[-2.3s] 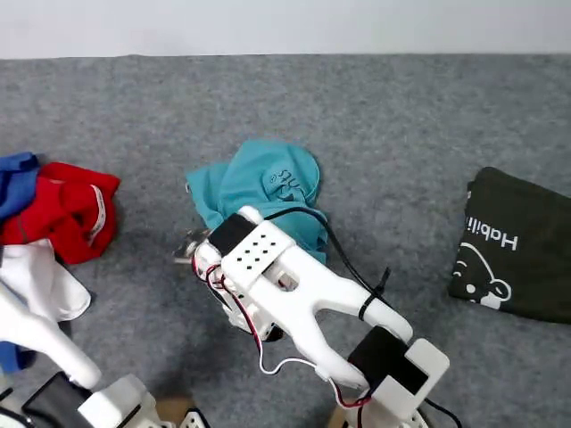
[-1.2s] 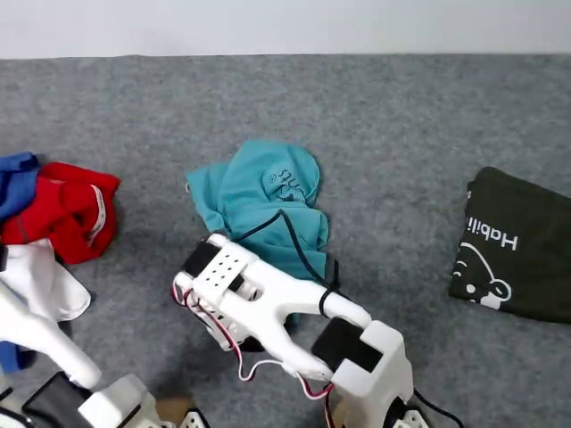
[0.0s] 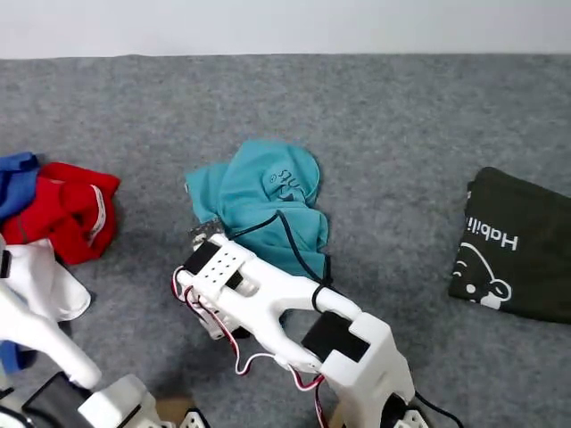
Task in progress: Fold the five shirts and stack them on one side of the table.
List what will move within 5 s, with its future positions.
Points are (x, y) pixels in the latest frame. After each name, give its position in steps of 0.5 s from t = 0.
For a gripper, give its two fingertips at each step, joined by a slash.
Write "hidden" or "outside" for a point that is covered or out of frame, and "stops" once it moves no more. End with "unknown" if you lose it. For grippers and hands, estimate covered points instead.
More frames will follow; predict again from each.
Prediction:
teal printed T-shirt: (262, 223) (263, 222) (285, 210) (306, 204) (322, 204) (328, 201) (315, 174) (324, 142) (324, 161) (321, 193) (303, 202)
left gripper: outside outside (75, 210)/(62, 207) (126, 217)/(112, 210) (210, 228)/(196, 216) (225, 200)/(217, 193) (171, 137)/(164, 130) (137, 99)/(130, 92) (137, 104)/(130, 97) (144, 119)/(137, 112) (166, 123)/(159, 116)
right gripper: (236, 314)/(243, 309) (264, 293)/(271, 288) (341, 234)/(349, 231) (397, 202)/(405, 202) (427, 197)/(435, 199) (442, 196)/(449, 198) (470, 153)/(478, 155) (509, 101)/(518, 103) (510, 97)/(518, 99) (500, 104)/(508, 107) (444, 98)/(451, 100)

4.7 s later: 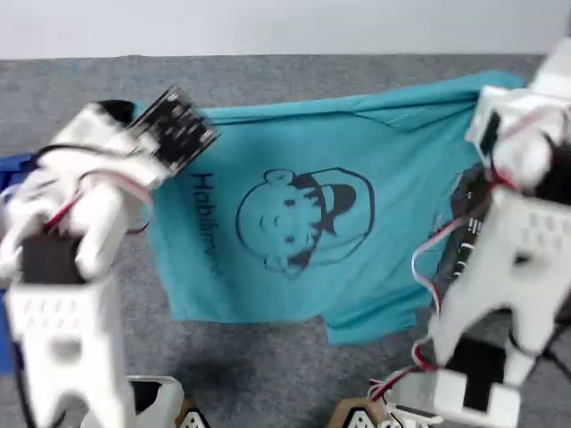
teal printed T-shirt: (319, 205) (301, 195) (294, 178) (299, 210) (299, 217) stops
left gripper: (146, 125)/(139, 118) (164, 119)/(158, 112) (161, 109)/(154, 103) (164, 188)/(161, 180) (163, 222)/(161, 212) (161, 229)/(155, 210) (161, 197)/(148, 180) (166, 177)/(150, 163) (163, 157)/(147, 146) (142, 150)/(126, 141) (116, 146)/(100, 139)
right gripper: (496, 107)/(504, 110) (434, 94)/(441, 95) (407, 82)/(414, 82) (406, 155)/(414, 154) (405, 198)/(414, 195) (404, 200)/(420, 194) (390, 182)/(408, 177) (383, 170)/(400, 165) (388, 159)/(403, 155) (386, 180)/(401, 176) (382, 209)/(398, 203)

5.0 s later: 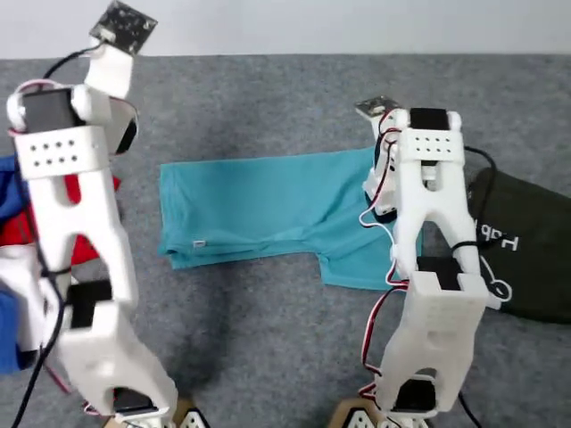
left gripper: (116, 146)/(100, 139) (97, 185)/(81, 177) (79, 223)/(62, 216) (75, 229)/(59, 221) (74, 232)/(58, 223) (74, 232)/(58, 223) (75, 232)/(59, 223) (116, 234)/(102, 223) (178, 239)/(162, 228) (178, 247)/(164, 238) (177, 255)/(166, 247)
right gripper: (382, 209)/(398, 203) (386, 225)/(401, 220) (391, 241)/(405, 237) (392, 247)/(402, 244) (396, 250)/(405, 247) (402, 250)/(411, 248) (409, 250)/(417, 249) (384, 212)/(400, 209) (455, 187)/(471, 187) (474, 192)/(489, 193) (492, 197)/(507, 198)

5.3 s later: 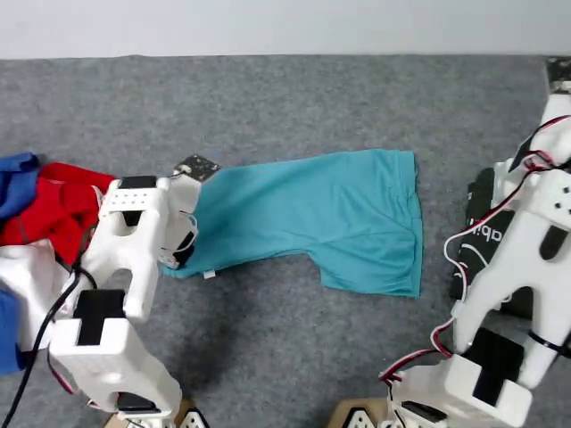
left gripper: (177, 260)/(167, 252) (215, 252)/(204, 242) (253, 244)/(241, 231) (291, 241)/(279, 227) (324, 260)/(317, 249) (353, 274)/(350, 267) (364, 246)/(360, 239) (335, 212)/(331, 206) (333, 215)/(328, 208) (330, 218)/(324, 209) (325, 235)/(317, 221)
right gripper: (503, 200)/(517, 202) (516, 204)/(530, 206) (529, 207)/(542, 210) (539, 211)/(552, 215) (539, 216)/(552, 219) (539, 219)/(552, 223) (537, 219)/(551, 223) (534, 223)/(548, 226) (533, 224)/(546, 228) stops

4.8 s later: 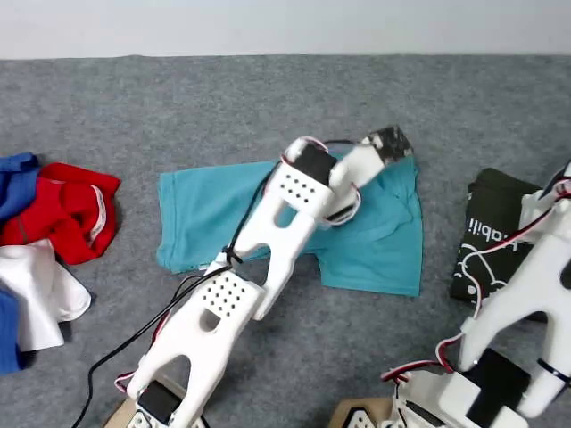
left gripper: (328, 219)/(322, 210) (340, 241)/(330, 225) (358, 230)/(347, 213) (368, 237)/(357, 218) (372, 274)/(364, 256) (372, 280)/(367, 268) (361, 253)/(357, 246) (336, 220)/(330, 212) (328, 220)/(319, 209) (344, 248)/(336, 235) (361, 276)/(354, 262)
right gripper: (531, 226)/(544, 230) (531, 226)/(544, 230) (531, 226)/(544, 230) (531, 226)/(544, 230) (534, 229)/(547, 232) (535, 230)/(549, 234) (535, 230)/(549, 234) (519, 229)/(533, 231) (502, 233)/(516, 235) (520, 251)/(534, 252) (539, 268)/(551, 270)

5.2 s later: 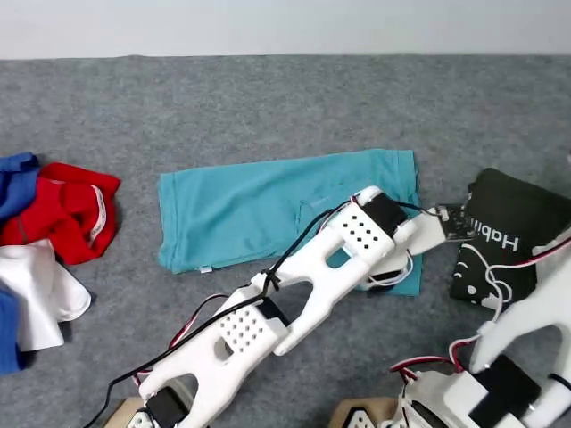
teal printed T-shirt: (298, 218) (298, 218) (296, 215) (291, 210) stops
left gripper: (368, 287)/(360, 273) (367, 287)/(362, 278) (366, 272)/(362, 264) (352, 238)/(347, 231) (339, 218)/(334, 211) (335, 217)/(329, 211) (332, 224)/(326, 216) (326, 228)/(319, 219) (321, 233)/(312, 222) (330, 218)/(319, 204) (341, 202)/(328, 185)
right gripper: (546, 275)/(558, 276) (547, 273)/(559, 275) (549, 273)/(561, 275) (550, 273)/(562, 275) (541, 270)/(554, 271) (510, 265)/(524, 264) (478, 261)/(491, 257) (479, 257)/(493, 254) (481, 254)/(494, 250) (478, 258)/(491, 254) (475, 262)/(488, 259)

